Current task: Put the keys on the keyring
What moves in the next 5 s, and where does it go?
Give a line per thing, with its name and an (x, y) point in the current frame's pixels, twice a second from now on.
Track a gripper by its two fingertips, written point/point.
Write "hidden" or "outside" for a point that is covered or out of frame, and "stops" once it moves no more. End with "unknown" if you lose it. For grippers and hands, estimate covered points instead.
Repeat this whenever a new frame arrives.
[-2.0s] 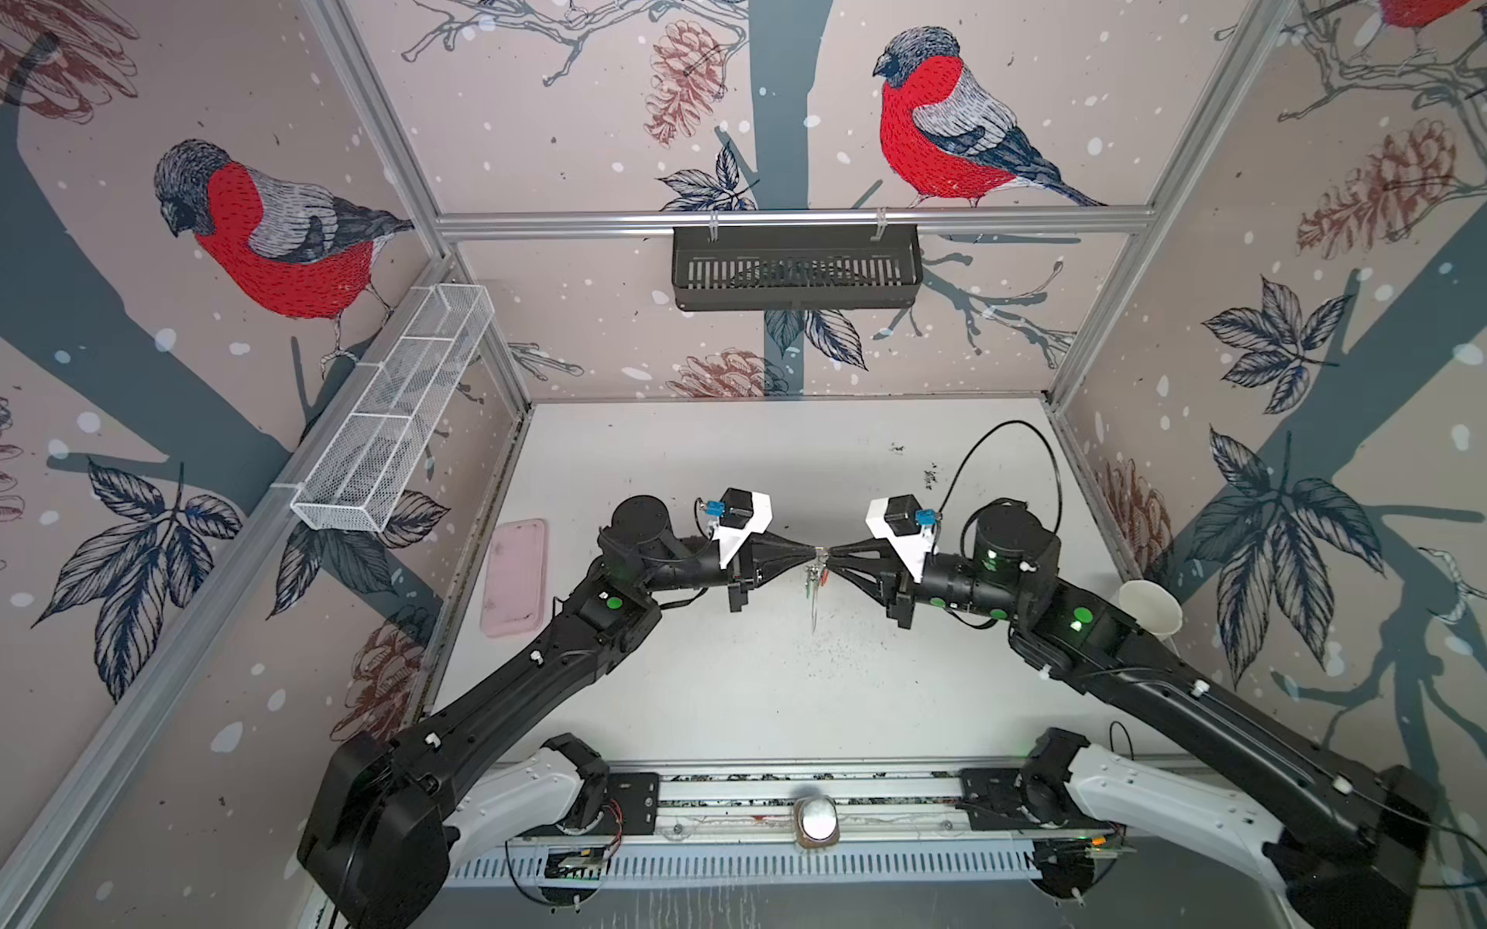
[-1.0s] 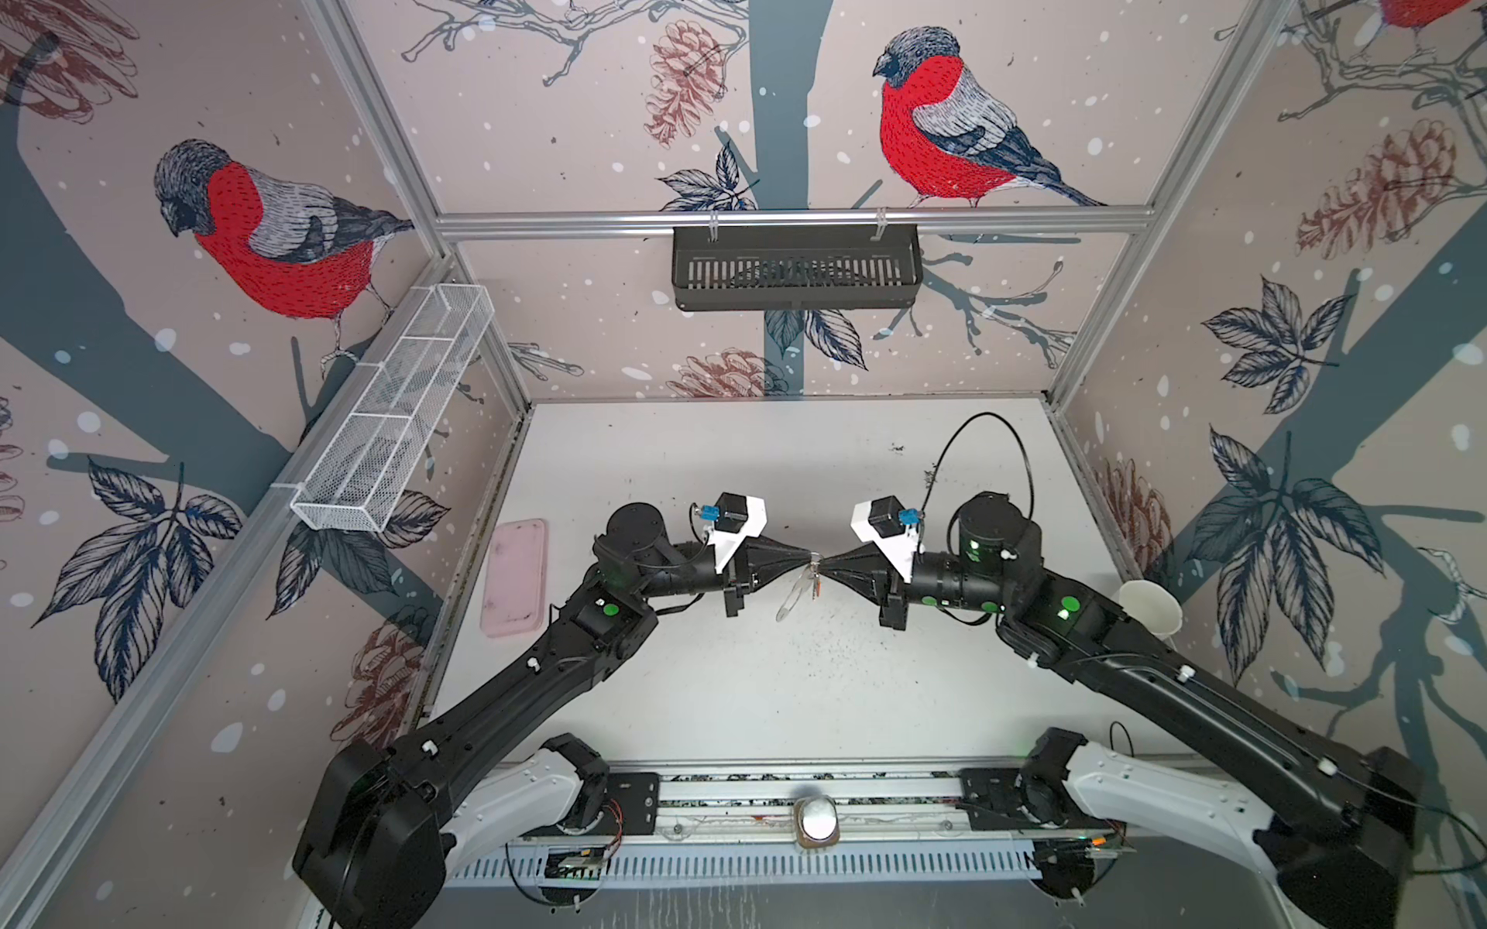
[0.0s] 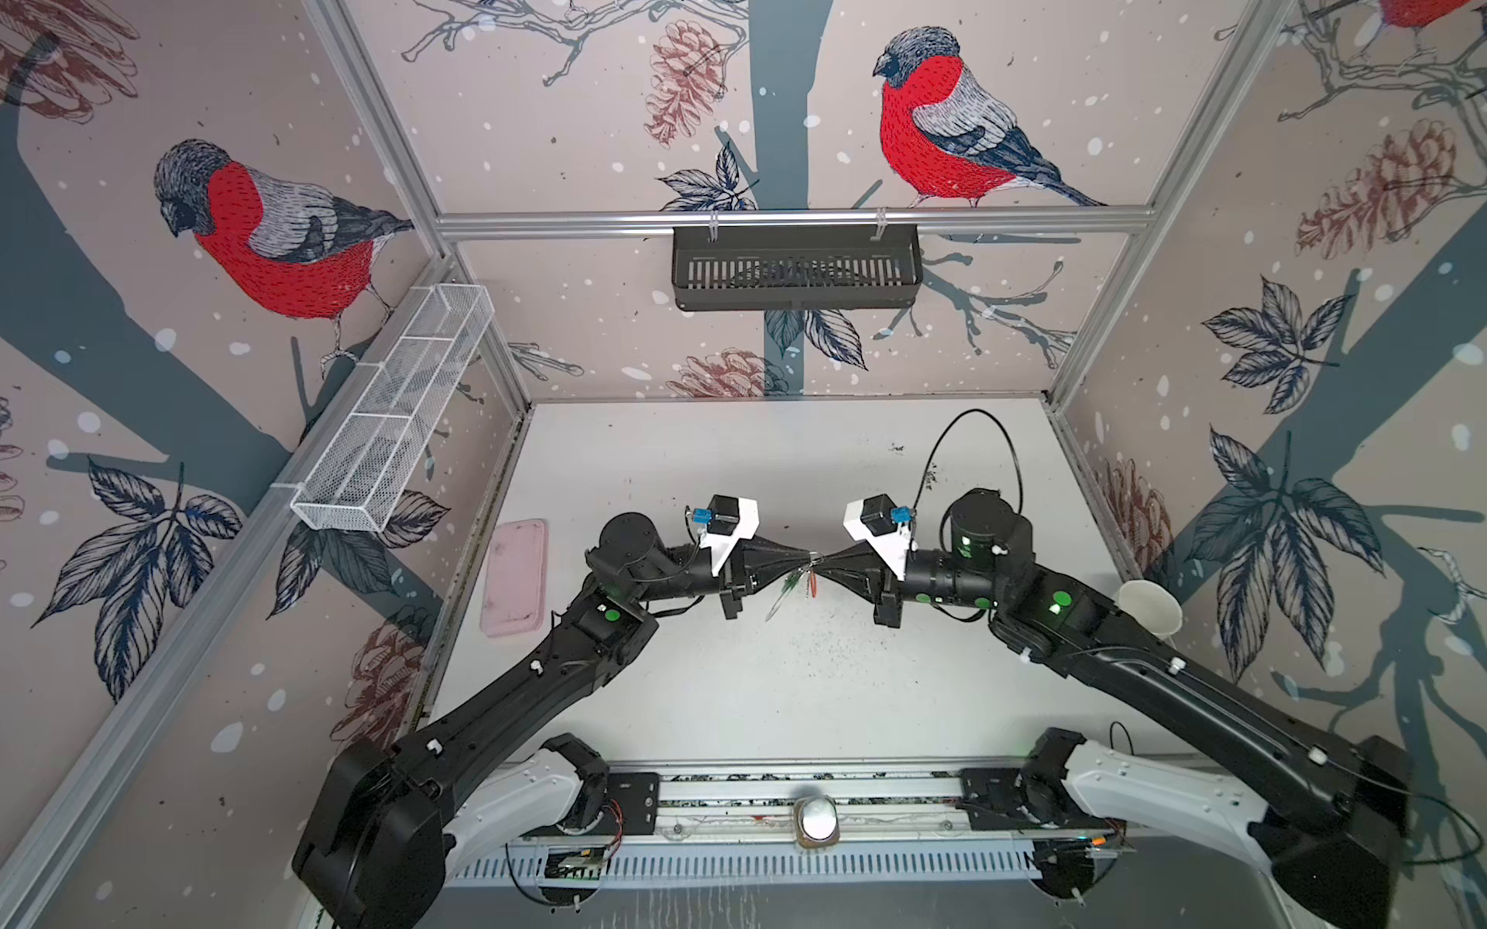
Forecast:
robot's left gripper: (809, 557)/(809, 558) (807, 556)/(807, 557) (805, 557)/(805, 558) (806, 557)/(806, 558) (806, 557)/(806, 558) (806, 557)/(807, 557) (806, 556)/(806, 557) (804, 552)/(805, 559) (800, 545)/(803, 559) (794, 518)/(799, 532) (824, 544)/(827, 559)

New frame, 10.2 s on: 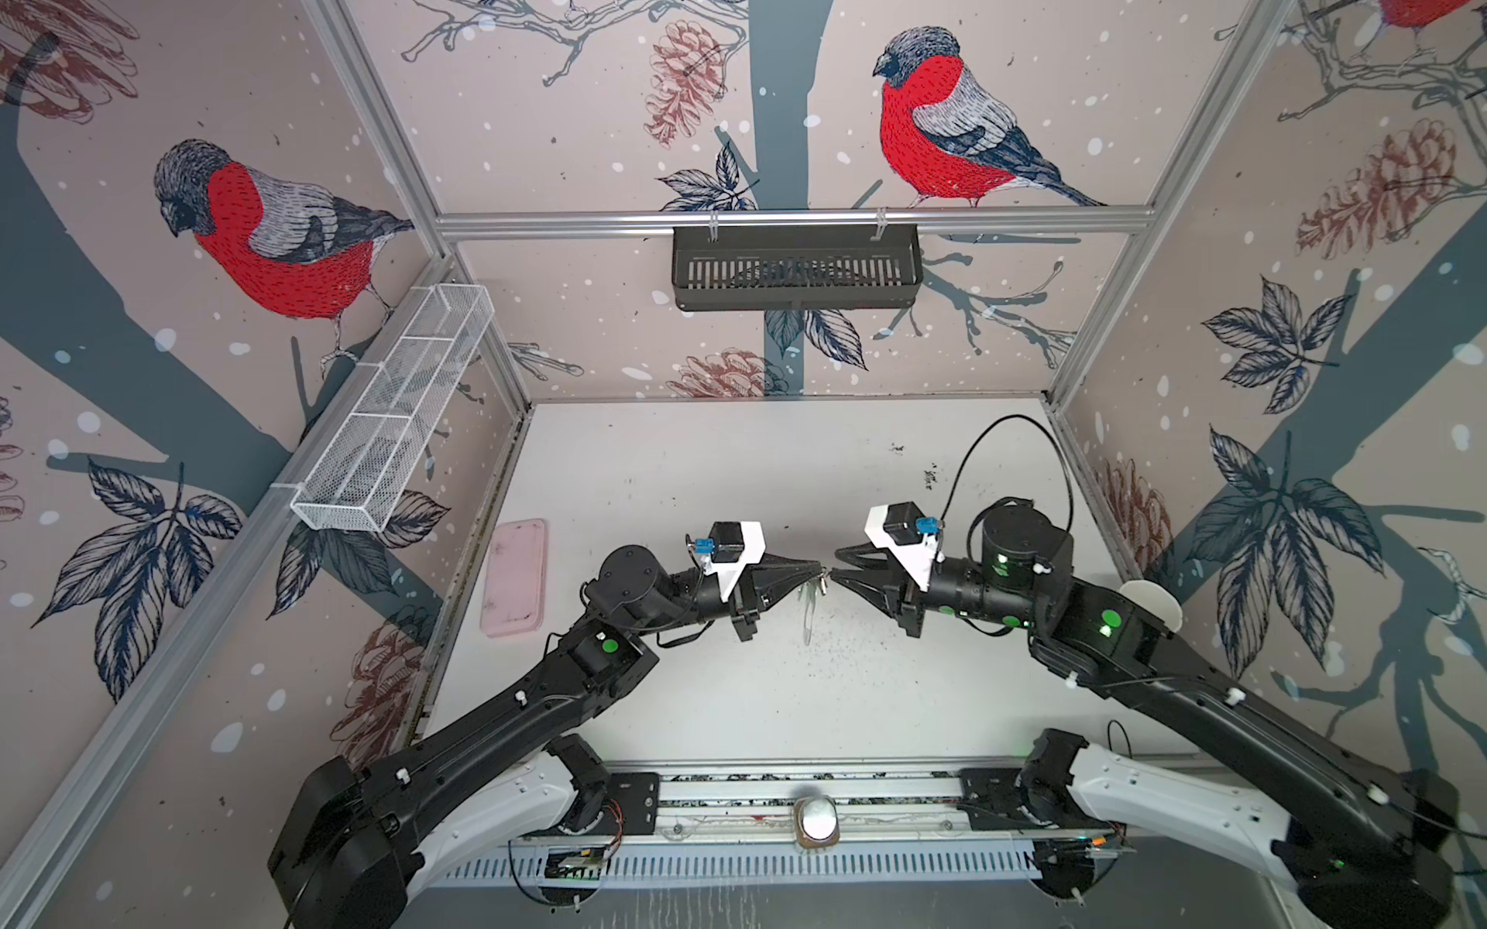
flat metal keyring holder: (811, 606) (802, 606) (793, 606) (791, 606) (805, 595) (803, 575) (801, 578) (801, 586) (807, 591) stops
robot's left gripper: (819, 566)/(820, 567) (820, 569)/(821, 569) (820, 567)/(821, 568) (817, 563)/(818, 568) (800, 531)/(806, 545) (786, 519)/(794, 536) (799, 520)/(807, 544) (813, 530)/(818, 550) (819, 542)/(820, 550) stops
robot's right gripper: (832, 574)/(838, 558) (823, 577)/(826, 567) (816, 575)/(817, 571) (816, 572)/(816, 571) (819, 566)/(819, 566) (810, 539)/(811, 538) (813, 549)/(813, 548) (813, 556)/(813, 555) stops

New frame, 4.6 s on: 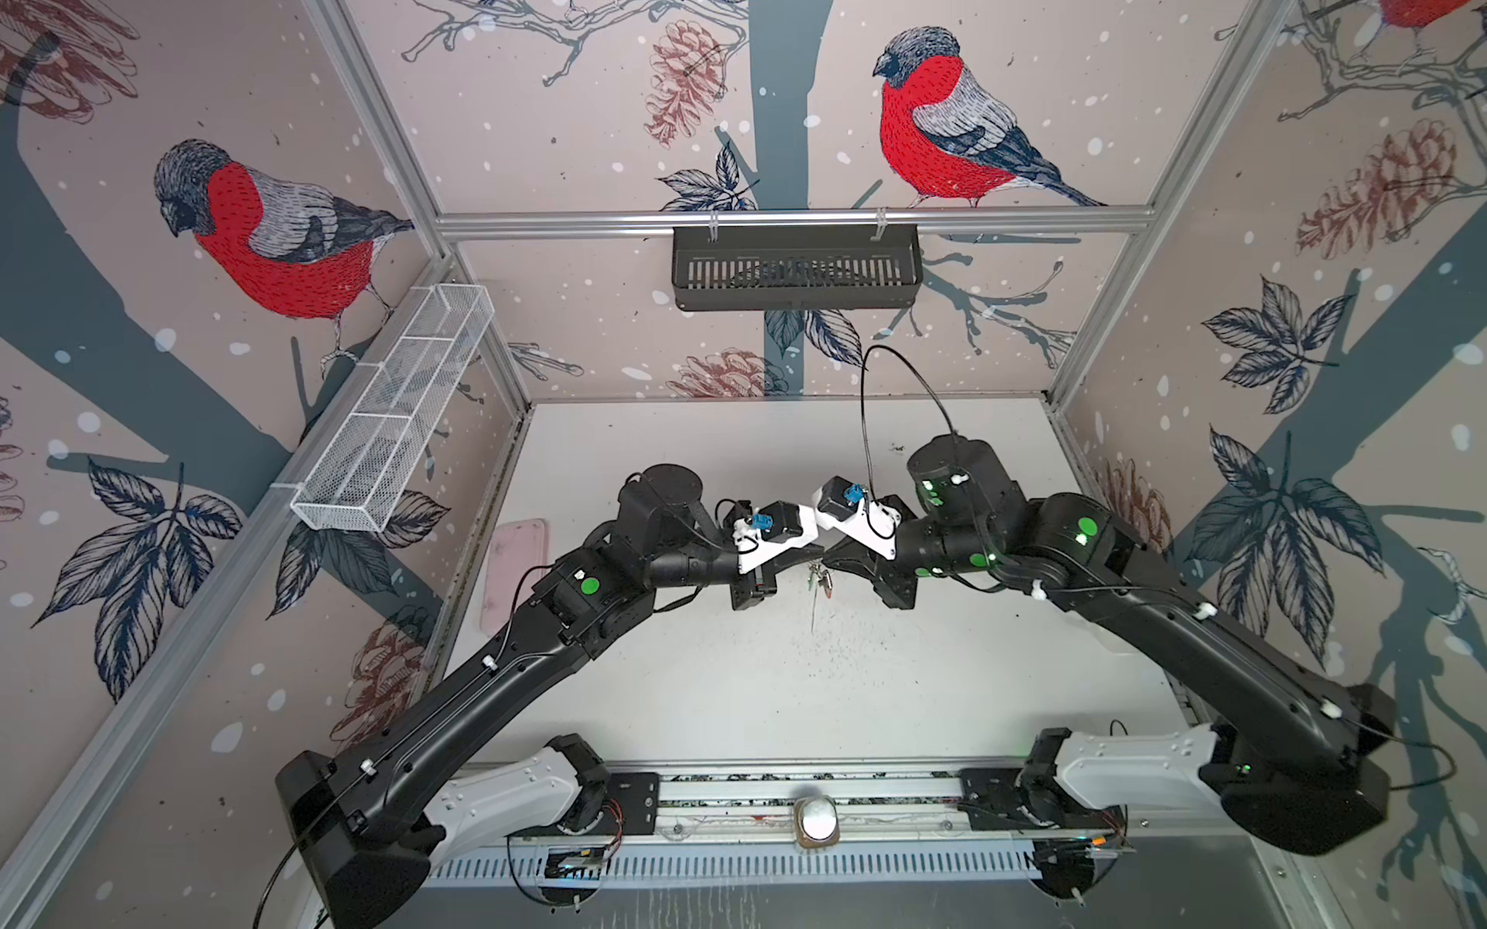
flat metal keyring holder: (815, 595) (814, 597) (813, 599) (807, 599) (795, 599) (778, 606) (818, 611) (808, 597) (799, 587) (799, 595) (805, 601)
robot's right gripper: (823, 562)/(823, 561) (821, 562)/(823, 555) (826, 573)/(829, 563) (822, 566)/(824, 561) (813, 571)/(815, 563) (807, 577)/(813, 553) (823, 587)/(831, 559) (840, 571)/(851, 544) (838, 561)/(844, 548) (813, 568)/(816, 557) (820, 570)/(825, 555)

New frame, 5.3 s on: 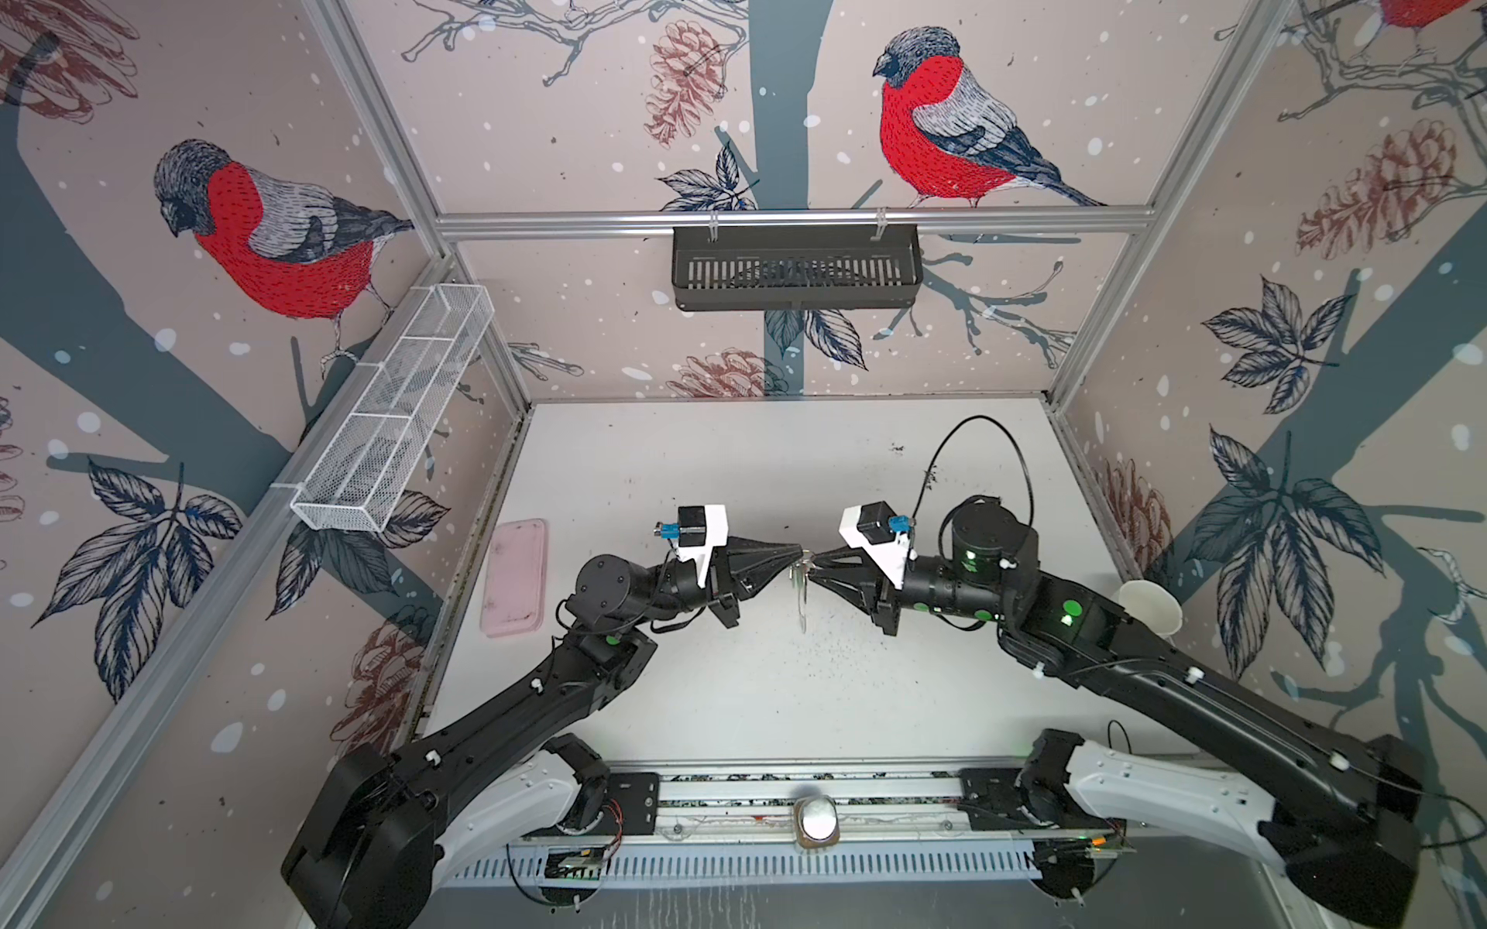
flat metal keyring holder: (802, 592) (774, 588) (773, 582) (782, 591) (782, 594) (795, 598) (817, 604) (802, 596) (795, 586) (780, 554) (760, 529)
red-capped key: (806, 571) (797, 571) hidden (800, 571) (801, 569) (804, 566) (809, 565) (803, 576) (803, 569) (783, 533) (764, 511)
green-capped key: (797, 578) hidden hidden hidden (788, 588) hidden (804, 615) (785, 583) hidden (767, 547) (749, 521)
robot's left gripper: (800, 549)/(800, 550) (800, 549)/(800, 550) (799, 550)/(800, 551) (799, 551)/(799, 552) (797, 552)/(798, 553) (797, 552)/(797, 553) (795, 552)/(796, 553) (794, 552)/(795, 553) (787, 544)/(788, 545) (767, 508)/(767, 508) (745, 484)/(746, 485)
robot's right gripper: (810, 574)/(813, 562) (797, 575)/(800, 564) (786, 581)/(790, 561) (798, 584)/(806, 560) (798, 584)/(804, 566) (798, 574)/(799, 570) (809, 568)/(810, 566) (813, 576)/(819, 557) (828, 583)/(837, 561) (813, 617)/(821, 593) (778, 595)/(794, 570)

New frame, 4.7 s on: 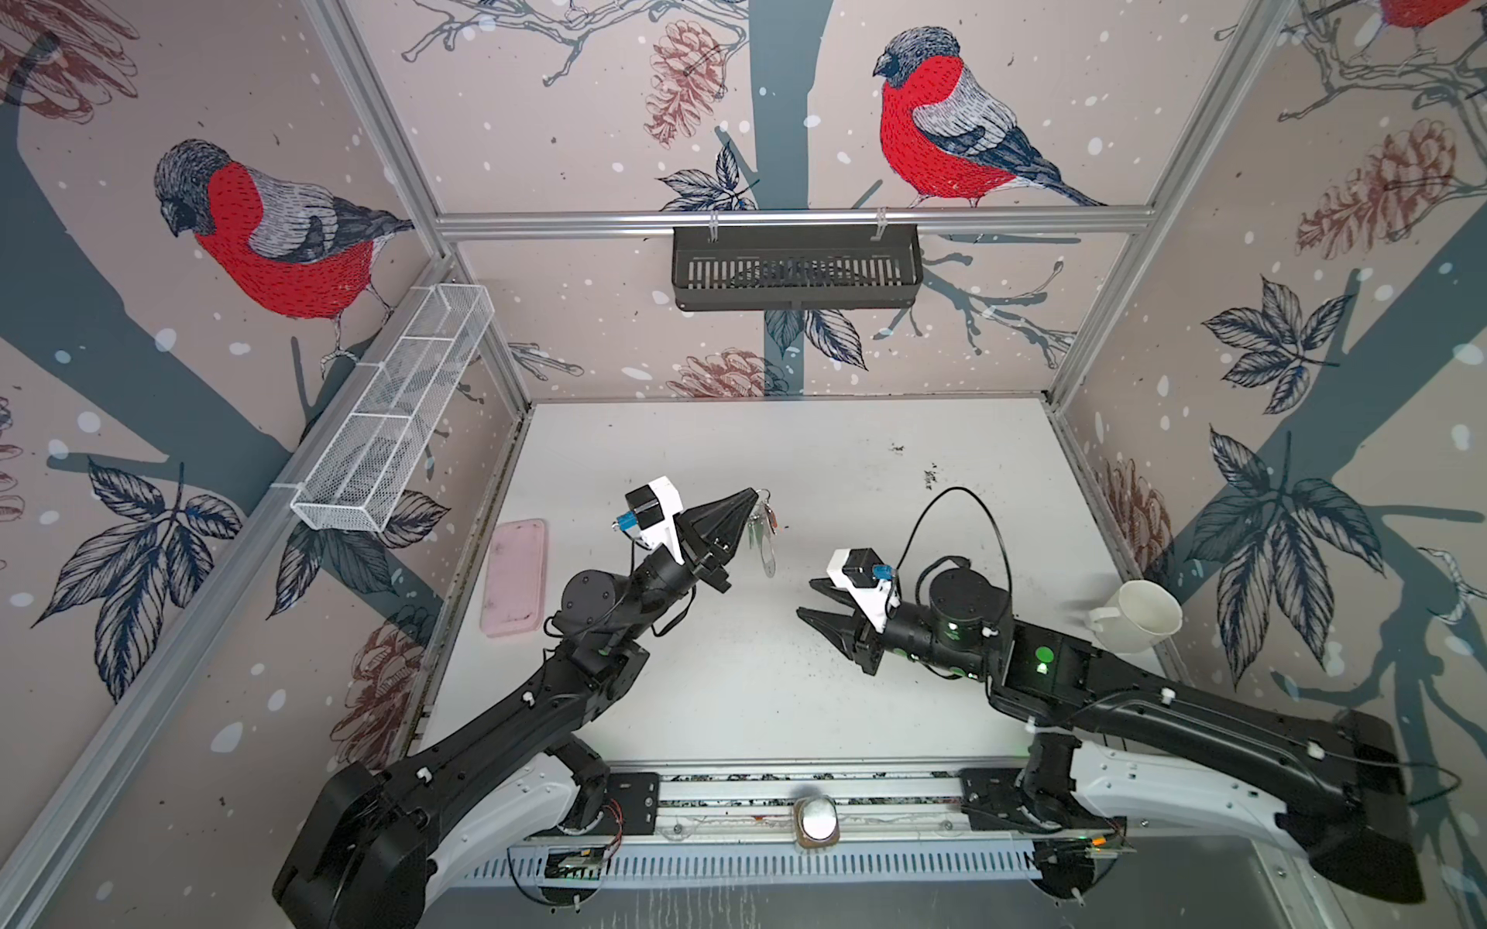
flat metal keyring holder: (767, 536) (755, 523) (760, 523) (764, 523) (766, 521) (765, 524) (764, 525) (764, 525) (763, 532) (784, 536) (804, 528)
green-capped key: (755, 527) (743, 516) hidden hidden (746, 532) hidden (748, 534) (745, 537) (738, 553) (761, 559) (779, 556)
robot's left gripper: (754, 492)/(754, 492) (740, 483)/(741, 483) (746, 485)/(746, 485) (746, 484)/(746, 485) (743, 484)/(744, 484) (744, 484)/(745, 484) (746, 484)/(747, 485) (746, 484)/(747, 485) (739, 481)/(741, 481) (703, 478)/(719, 480) (735, 496)/(750, 501)
robot's right gripper: (799, 609)/(811, 585) (767, 576)/(786, 552) (764, 553)/(785, 533) (777, 542)/(793, 527) (785, 539)/(787, 537) (783, 544)/(790, 537) (776, 546)/(783, 538) (778, 541)/(778, 540) (777, 544)/(778, 544) (792, 539)/(792, 539) (829, 525)/(829, 525)

